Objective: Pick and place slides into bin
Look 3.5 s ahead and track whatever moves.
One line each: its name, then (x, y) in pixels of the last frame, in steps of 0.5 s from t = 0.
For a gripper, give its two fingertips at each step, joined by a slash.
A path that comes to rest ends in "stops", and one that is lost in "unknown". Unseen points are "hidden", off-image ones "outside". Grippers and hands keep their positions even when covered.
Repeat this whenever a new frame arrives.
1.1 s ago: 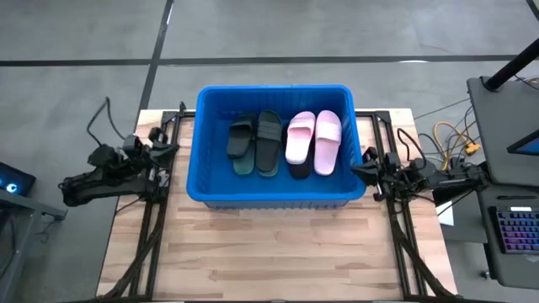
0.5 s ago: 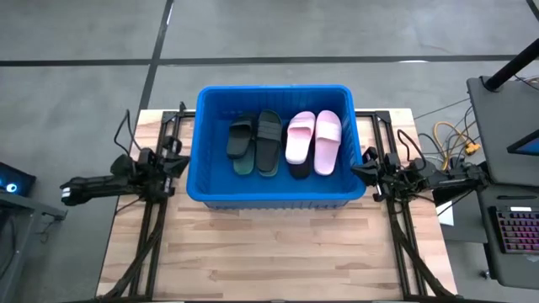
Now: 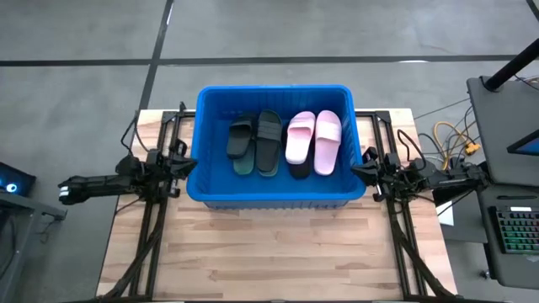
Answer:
robot's left gripper: (205, 164)/(205, 164) (214, 169)/(214, 169) stops

